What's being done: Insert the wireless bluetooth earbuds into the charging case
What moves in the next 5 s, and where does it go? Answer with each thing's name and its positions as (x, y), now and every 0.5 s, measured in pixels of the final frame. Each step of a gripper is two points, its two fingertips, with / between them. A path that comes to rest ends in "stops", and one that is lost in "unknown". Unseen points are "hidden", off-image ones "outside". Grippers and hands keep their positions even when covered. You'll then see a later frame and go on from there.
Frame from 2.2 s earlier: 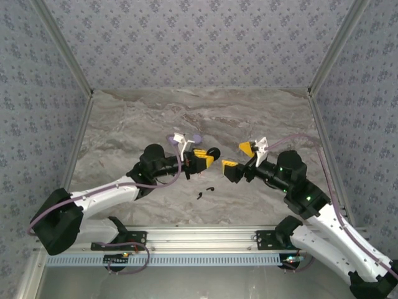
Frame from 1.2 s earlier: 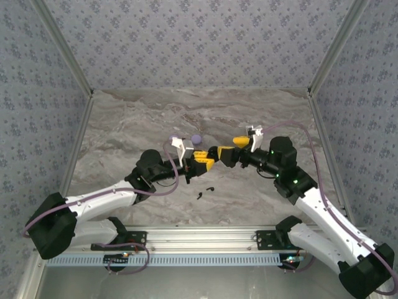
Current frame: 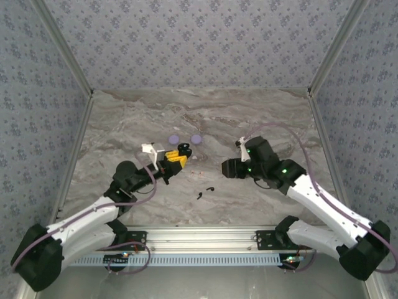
black charging case: (185, 151) (177, 152) (177, 153) (177, 154) (178, 154) (178, 154) (178, 155) (178, 155) (178, 155) (180, 155) (187, 153)
robot's left gripper: (184, 154)/(185, 156) (176, 156)/(177, 158) (176, 158)/(178, 160) (177, 158)/(179, 161) (178, 159)/(179, 161) (178, 159)/(179, 161) (177, 159)/(179, 161) (178, 159)/(179, 161) (178, 159)/(179, 161) (178, 159)/(179, 161) (182, 159)/(184, 162)
robot's right gripper: (223, 167)/(236, 166) (209, 189)/(220, 187) (201, 188)/(210, 186) (203, 194)/(212, 192) (204, 195)/(213, 194) (205, 194)/(215, 193) (205, 189)/(215, 187) (206, 188)/(215, 186) (208, 188)/(216, 186) (210, 188)/(214, 187) (213, 173)/(216, 172)

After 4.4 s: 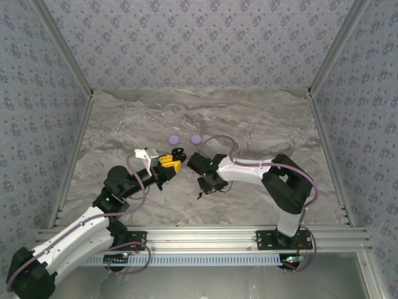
black charging case: (178, 155) (186, 154) (193, 152) (203, 148) (203, 148) (203, 148) (203, 148) (203, 148) (200, 143) (188, 140) (178, 136)
black earbud: hidden hidden hidden hidden hidden hidden hidden hidden (203, 145) (191, 141) (181, 137)
robot's left gripper: (178, 159)/(179, 161) (180, 159)/(182, 161) (192, 156)/(193, 159) (202, 152)/(204, 155) (203, 153)/(204, 156) (203, 153)/(204, 156) (203, 153)/(204, 156) (203, 153)/(204, 156) (198, 148)/(200, 151) (180, 141)/(183, 143) (177, 141)/(179, 143)
robot's right gripper: (209, 188)/(214, 186) (212, 180)/(216, 179) (220, 147)/(223, 147) (209, 143)/(212, 143) (207, 143)/(210, 143) (206, 144)/(209, 144) (205, 146)/(208, 146) (205, 147)/(212, 147) (218, 149)/(230, 148) (212, 190)/(224, 189) (199, 195)/(207, 193)

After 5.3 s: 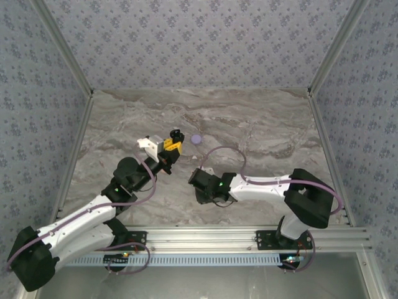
robot's right gripper: (200, 195)/(206, 194) (199, 193)/(202, 193) (196, 192)/(199, 192) (194, 192)/(197, 191) (192, 191)/(195, 191) (193, 188)/(196, 187) (200, 197)/(203, 196) (202, 197)/(205, 197) (199, 196)/(202, 195) (196, 193)/(199, 192) (196, 190)/(204, 188)

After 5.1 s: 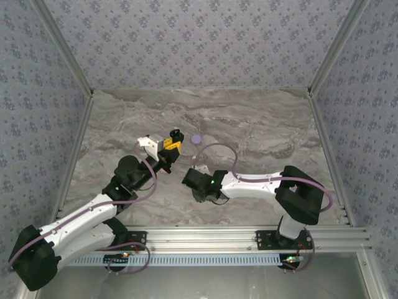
black charging case: (177, 136) (176, 136) (176, 136) (177, 136) (177, 137) (177, 137) (177, 137) (178, 137) (184, 138) (197, 140) (204, 141)
robot's left gripper: (176, 141)/(179, 142) (177, 141)/(179, 142) (176, 141)/(179, 142) (176, 141)/(179, 143) (176, 141)/(179, 143) (177, 142)/(179, 143) (176, 141)/(179, 143) (176, 141)/(179, 143) (185, 144)/(187, 145) (201, 143)/(203, 145) (204, 145)/(205, 147)
robot's right gripper: (199, 193)/(206, 191) (199, 193)/(207, 191) (198, 190)/(207, 188) (198, 194)/(207, 191) (201, 199)/(210, 196) (200, 197)/(208, 194) (200, 196)/(206, 194) (202, 194)/(205, 193) (217, 145)/(220, 144) (211, 137)/(214, 135) (207, 136)/(209, 135)

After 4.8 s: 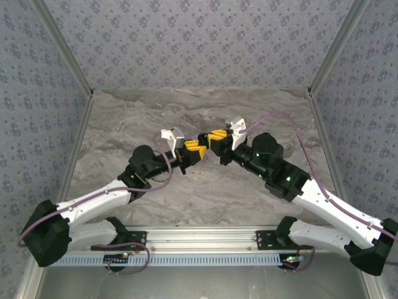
robot's right gripper: (209, 136)/(212, 134) (206, 136)/(208, 135) (205, 137)/(208, 135) (206, 139)/(208, 137) (205, 142)/(208, 139) (202, 139)/(213, 129) (221, 129)/(236, 123) (217, 139)/(230, 135) (214, 138)/(227, 133) (212, 139)/(225, 134) (210, 138)/(223, 134)

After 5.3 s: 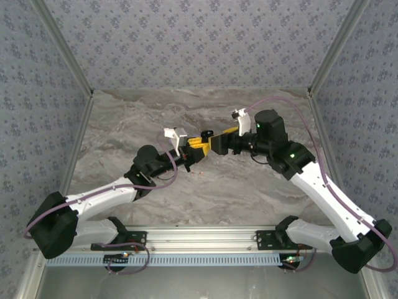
black charging case: (208, 138) (208, 138) (208, 139) (208, 139) (209, 139) (209, 139) (210, 140) (211, 141) (213, 144) (215, 143) (217, 140)
robot's right gripper: (210, 139)/(223, 134) (216, 136)/(231, 131) (216, 135)/(230, 131) (215, 136)/(229, 132) (213, 137)/(227, 133) (212, 139)/(225, 134) (209, 139)/(223, 134) (206, 141)/(218, 134) (206, 146)/(215, 136) (222, 143)/(241, 136) (254, 154)/(276, 156)

